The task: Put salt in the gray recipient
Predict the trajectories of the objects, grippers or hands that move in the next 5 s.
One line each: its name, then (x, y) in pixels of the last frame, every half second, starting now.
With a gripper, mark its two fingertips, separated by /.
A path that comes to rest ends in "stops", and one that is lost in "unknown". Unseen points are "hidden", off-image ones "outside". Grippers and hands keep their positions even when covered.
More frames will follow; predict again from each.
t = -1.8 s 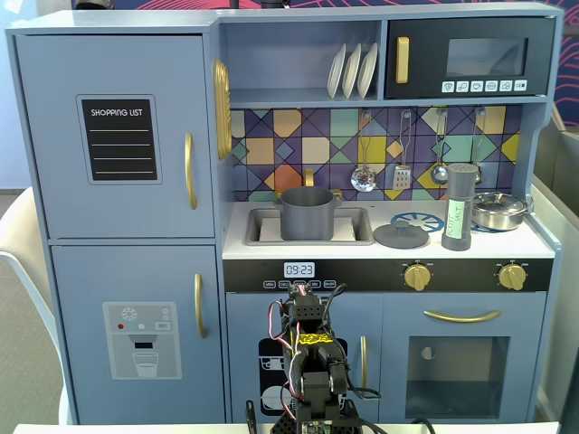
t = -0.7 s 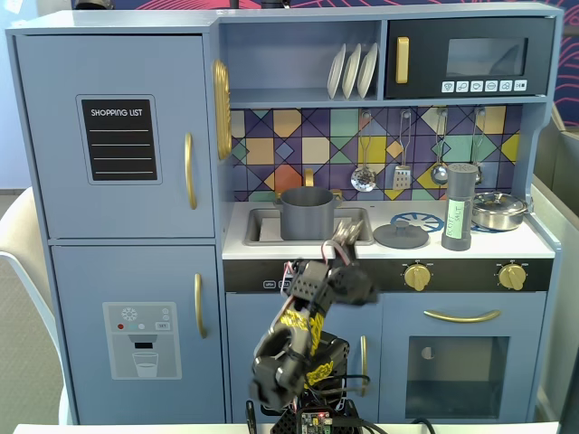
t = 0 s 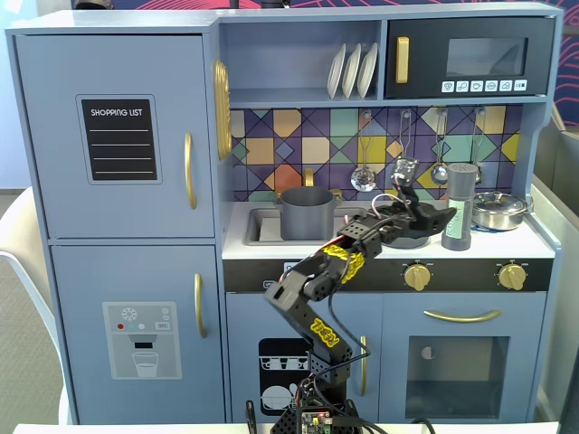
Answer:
gray salt shaker: (460, 207) (460, 207) (460, 207) (460, 203) (389, 180) (317, 157) (287, 148) stops
black robot gripper: (456, 210)/(446, 207) (477, 205)/(447, 202) (489, 206)/(451, 201) (480, 198)/(450, 194) (404, 173)/(382, 181) (327, 148)/(314, 168) (297, 138)/(285, 163) (297, 140)/(282, 163) stops

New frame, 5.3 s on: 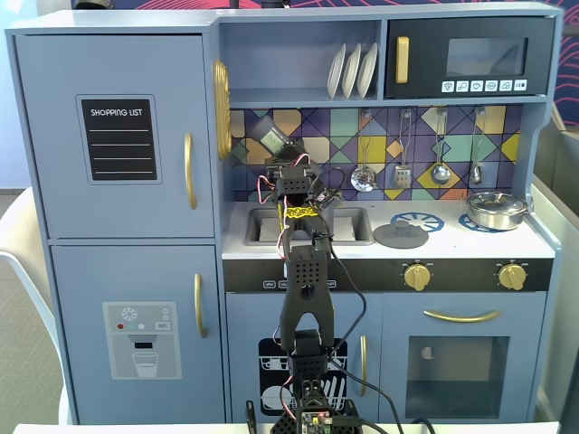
gray salt shaker: (286, 152) (362, 149) (439, 146) (464, 178) (462, 204) (455, 205) stops
black robot gripper: (300, 145)/(280, 165) (380, 143)/(354, 153) (459, 142)/(428, 141) (485, 174)/(451, 170) (483, 198)/(450, 195) (477, 197)/(445, 194) (476, 201)/(443, 197) (476, 217)/(443, 210) (405, 236)/(384, 231) (306, 275)/(300, 275) (311, 296)/(306, 296)

